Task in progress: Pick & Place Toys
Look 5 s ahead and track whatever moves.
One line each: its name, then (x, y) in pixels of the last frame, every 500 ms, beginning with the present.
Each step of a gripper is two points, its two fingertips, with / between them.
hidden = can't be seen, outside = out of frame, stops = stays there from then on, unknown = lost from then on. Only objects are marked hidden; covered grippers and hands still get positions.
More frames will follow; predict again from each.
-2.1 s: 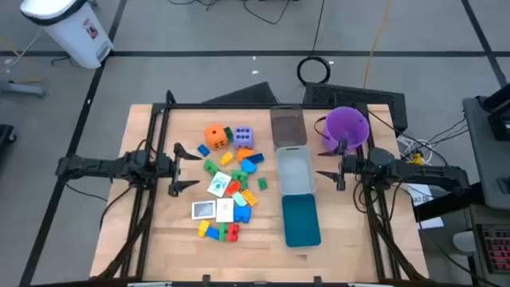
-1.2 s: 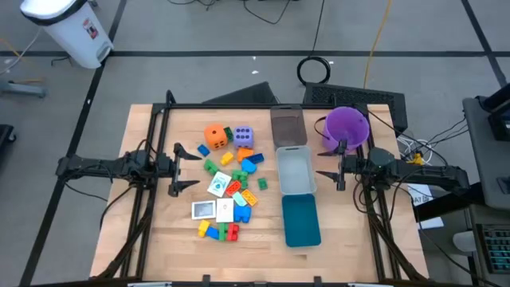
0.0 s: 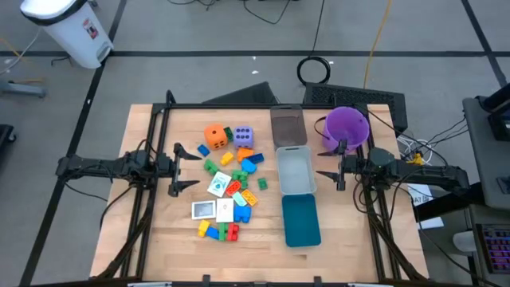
robot's left gripper: (203, 160)/(200, 182) (203, 160)/(200, 182) (203, 160)/(200, 182) (200, 155)/(200, 178) (195, 145)/(194, 165) (197, 139)/(201, 156) (208, 145)/(209, 163) (218, 160)/(224, 178) (214, 176)/(225, 189) (214, 183)/(224, 197) (210, 186)/(222, 198)

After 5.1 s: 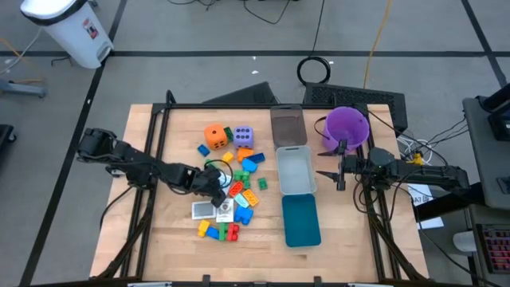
light blue card box: (222, 183) (222, 183) (226, 183) (229, 183) (232, 184) hidden hidden (204, 195) (204, 194) (203, 193) (218, 185)
green block: (241, 177) (241, 177) (245, 177) (248, 177) stops
robot's left gripper: (210, 187)/(222, 198) (214, 182)/(226, 194) (217, 185)/(228, 197) (229, 186)/(236, 200) (232, 182)/(237, 200) (208, 186)/(214, 203) (207, 193)/(214, 208) (204, 194)/(213, 207) (193, 187)/(209, 196) (189, 188)/(206, 196) (194, 185)/(206, 194)

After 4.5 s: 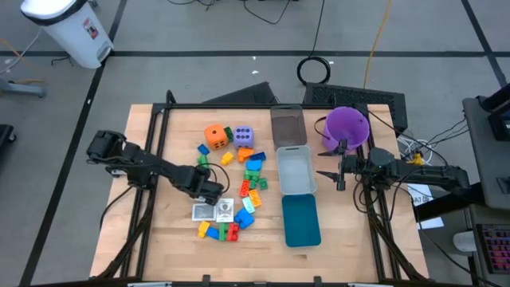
light blue card box: (203, 193) (218, 185) (233, 177) (248, 169) (260, 180) (264, 185) (264, 190) (272, 221) (274, 228) stops
robot's left gripper: (189, 188)/(206, 196) (194, 185)/(206, 194) (215, 176)/(225, 186) (247, 168)/(249, 184) (261, 180)/(260, 194) (263, 184)/(262, 198) (263, 187)/(262, 200) (260, 194)/(259, 204) (259, 201)/(257, 214) (269, 217)/(260, 237) (273, 213)/(268, 231)
robot's right gripper: (316, 173)/(316, 159) (316, 173)/(316, 159) (316, 173)/(316, 159) (316, 170)/(317, 157) (330, 175)/(326, 160) (324, 169)/(321, 155) (303, 184)/(301, 169) (272, 190)/(270, 175) (276, 192)/(273, 176) (286, 203)/(281, 186) (290, 202)/(287, 184)

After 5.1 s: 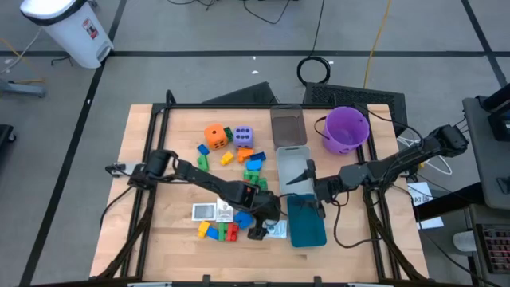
light blue card box: (274, 228) (265, 229) (257, 234) (249, 238) (246, 238) (247, 238) (249, 238) (252, 238) (258, 226) (267, 206) (276, 204)
red flat brick: hidden (244, 188) (239, 181) (233, 173) stops
robot's left gripper: (273, 216)/(268, 235) (253, 216)/(251, 233) (245, 219)/(241, 237) (249, 213)/(241, 229) (252, 221)/(244, 235) (256, 226)/(245, 237) (254, 226)/(249, 232) (252, 231)/(247, 236) (256, 228)/(254, 231) (260, 202)/(260, 206) (263, 194)/(264, 198)
robot's right gripper: (290, 202)/(287, 185) (292, 205)/(288, 189) (293, 208)/(290, 191) (293, 209)/(290, 191) (293, 209)/(290, 191) (293, 209)/(290, 191) (293, 209)/(290, 191) (293, 209)/(290, 192) (293, 209)/(290, 192) (286, 212)/(283, 195) (272, 204)/(270, 190)

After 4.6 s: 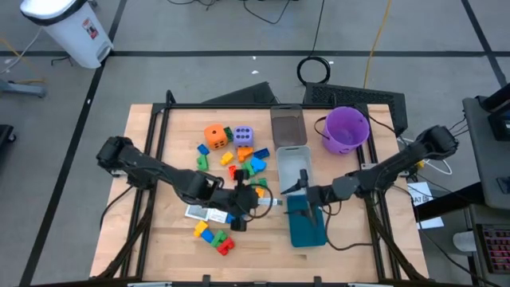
light blue card box: (269, 202) (278, 204) (287, 207) (298, 215) (307, 227) (306, 231) stops
robot's left gripper: (260, 199)/(260, 203) (263, 194)/(263, 198) (263, 195)/(263, 208) (255, 197)/(255, 213) (257, 188)/(258, 204) (257, 187)/(258, 203) (249, 192)/(251, 206) (205, 201)/(209, 214) (190, 203)/(196, 216) (197, 195)/(199, 214) (202, 201)/(199, 221)
robot's right gripper: (283, 211)/(280, 194) (270, 202)/(269, 191) (279, 199)/(278, 197) (301, 214)/(301, 212) (309, 233)/(309, 232) (306, 235)/(304, 227) (293, 223)/(290, 209) (286, 225)/(282, 212) (283, 226)/(279, 214) stops

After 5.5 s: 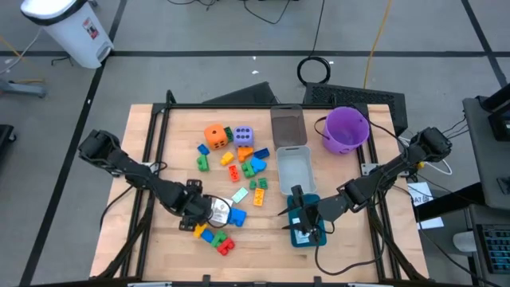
gray patterned card box: hidden hidden hidden hidden hidden (238, 189) (249, 193) (260, 197) (271, 202) (302, 213) (312, 226)
robot's left gripper: (200, 196)/(197, 215) (202, 199)/(197, 218) (202, 202)/(199, 217) (209, 196)/(207, 212) (230, 181)/(230, 198) (243, 179)/(242, 194) (246, 178)/(245, 193) (247, 183)/(250, 203) (248, 208)/(244, 230) (238, 184)/(235, 207) (231, 173)/(229, 195)
robot's right gripper: (282, 227)/(279, 216) (282, 227)/(279, 216) (282, 227)/(279, 216) (279, 224)/(276, 213) (262, 204)/(262, 192) (248, 194)/(251, 179) (242, 190)/(245, 180) (245, 194)/(245, 193) (275, 202)/(274, 201) (309, 216)/(309, 214) (311, 233)/(311, 231)

